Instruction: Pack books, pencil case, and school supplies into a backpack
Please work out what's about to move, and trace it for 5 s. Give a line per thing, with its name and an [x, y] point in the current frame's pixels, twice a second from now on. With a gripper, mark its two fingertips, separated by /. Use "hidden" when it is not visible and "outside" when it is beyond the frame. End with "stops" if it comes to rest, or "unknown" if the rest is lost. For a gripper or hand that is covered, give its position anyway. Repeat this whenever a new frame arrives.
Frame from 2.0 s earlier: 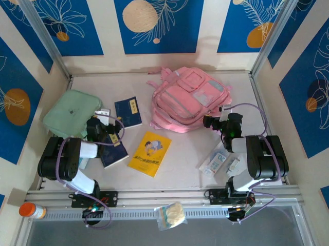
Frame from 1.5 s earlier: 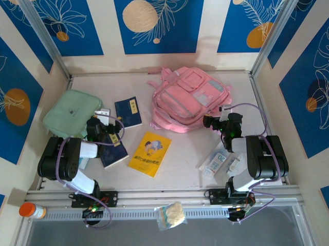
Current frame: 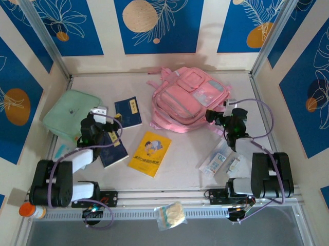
pink backpack: [189, 99] [189, 99] [189, 99] [187, 99] [185, 98] [182, 97] [181, 97] [182, 97] [187, 99] stops
left gripper: [121, 115]/[117, 134] [129, 116]/[124, 132] [136, 118]/[132, 131] [148, 120]/[144, 131] [161, 123]/[157, 132] [174, 126]/[171, 133] [181, 125]/[178, 131] [183, 121]/[181, 126] [180, 113]/[178, 119] [187, 125]/[184, 131] [194, 137]/[190, 144]
right gripper: [207, 111]/[217, 126] [202, 114]/[214, 128] [197, 118]/[210, 131] [198, 116]/[210, 129] [200, 114]/[211, 126] [202, 112]/[212, 123] [201, 114]/[208, 122] [200, 117]/[205, 122] stops

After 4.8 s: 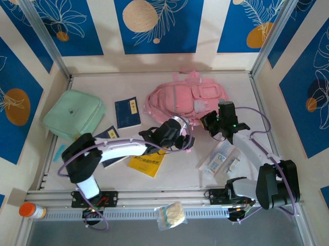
left gripper: [194, 139]/[190, 147] [194, 134]/[191, 140] [194, 129]/[192, 134] [194, 125]/[193, 128] [184, 124]/[183, 127] [183, 124]/[182, 126] [185, 124]/[184, 126] [181, 124]/[180, 126] [175, 121]/[174, 124] stops
right gripper: [200, 119]/[203, 124] [200, 119]/[203, 124] [201, 120]/[203, 124] [202, 120]/[204, 125] [205, 111]/[207, 114] [197, 113]/[202, 120] [187, 119]/[193, 130] [197, 117]/[199, 120] [204, 107]/[206, 110] [192, 112]/[199, 123] [185, 119]/[191, 127]

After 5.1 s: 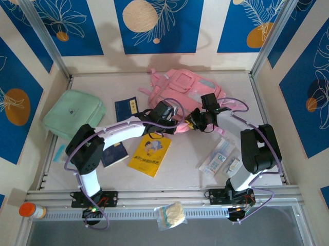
left gripper: [176, 121]/[175, 124] [170, 121]/[169, 124] [168, 122]/[167, 125] [167, 121]/[166, 124] [164, 119]/[163, 121] [161, 116]/[160, 118] [156, 111]/[156, 114] [154, 107]/[153, 110] [156, 106]/[155, 111] [149, 119]/[146, 127] [142, 146]/[139, 153]
right gripper: [185, 120]/[189, 126] [196, 113]/[199, 117] [195, 112]/[206, 123] [180, 121]/[189, 135] [183, 122]/[189, 131] [186, 123]/[190, 128] [188, 123]/[190, 126] [187, 124]/[189, 126] [185, 123]/[192, 128] [180, 129]/[192, 136] [162, 151]/[174, 155]

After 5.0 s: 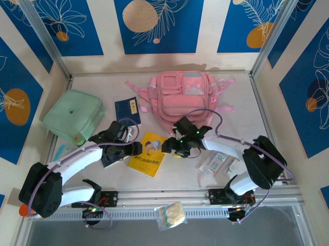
yellow book: [150, 154] [151, 154] [152, 154] [153, 154] [153, 154] [153, 154] [153, 154] [153, 154] [153, 155] [152, 154] [153, 146]
left gripper: [142, 146]/[139, 153] [147, 151]/[142, 158] [147, 155]/[143, 162] [147, 159]/[143, 166] [148, 159]/[144, 165] [148, 159]/[144, 165] [148, 159]/[144, 165] [148, 159]/[144, 165] [148, 159]/[144, 165] [148, 158]/[144, 164] [147, 150]/[144, 155]
right gripper: [162, 151]/[174, 155] [157, 149]/[170, 154] [158, 152]/[172, 156] [159, 154]/[173, 157] [156, 156]/[169, 158] [157, 155]/[168, 156] [157, 156]/[169, 157] [156, 157]/[169, 159] [157, 157]/[166, 158] [159, 155]/[164, 156] [162, 146]/[165, 149]

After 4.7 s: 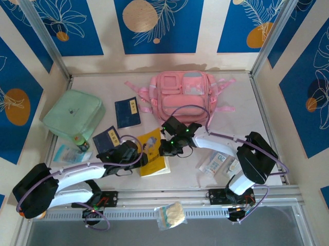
yellow book: [152, 153] [153, 142] [154, 134] [155, 131] [155, 129] [157, 126] [164, 120] [163, 119] [165, 119] [181, 117] [202, 116]
left gripper: [148, 157]/[144, 163] [146, 145]/[144, 149] [145, 136]/[144, 140] [145, 134]/[144, 137] [145, 132]/[144, 136] [147, 130]/[146, 134] [152, 125]/[151, 128] [152, 124]/[151, 127] [153, 125]/[151, 129] [159, 121]/[154, 131] [173, 121]/[167, 128]
right gripper: [159, 154]/[163, 156] [164, 141]/[166, 144] [167, 132]/[168, 136] [168, 130]/[169, 134] [168, 130]/[170, 135] [168, 130]/[172, 137] [167, 127]/[176, 138] [167, 127]/[175, 136] [171, 131]/[174, 133] [185, 126]/[187, 128] [202, 125]/[204, 128]

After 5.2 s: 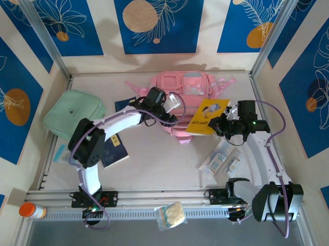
pink backpack: [183, 103] [183, 103] [181, 103] [179, 104] [179, 109] [180, 114] stops
yellow book: [208, 117] [209, 116] [213, 121] [213, 126] [199, 129] [188, 117] [186, 110] [186, 110] [185, 105] hidden hidden
left gripper: [178, 120]/[172, 127] [182, 120]/[179, 124] [181, 111]/[178, 114] [180, 103]/[178, 105] [179, 100]/[177, 102] [180, 96]/[177, 98] [178, 94]/[176, 96] [178, 94]/[176, 97] [178, 94]/[176, 97] [179, 97]/[176, 103] [164, 108]/[160, 117]
right gripper: [207, 126]/[209, 128] [209, 125]/[211, 127] [212, 129]/[214, 132] [212, 134]/[214, 137] [201, 138]/[203, 140] [189, 125]/[191, 128] [189, 119]/[192, 123] [193, 124]/[196, 128] [190, 122]/[193, 124] [192, 121]/[195, 124] [182, 130]/[184, 133]

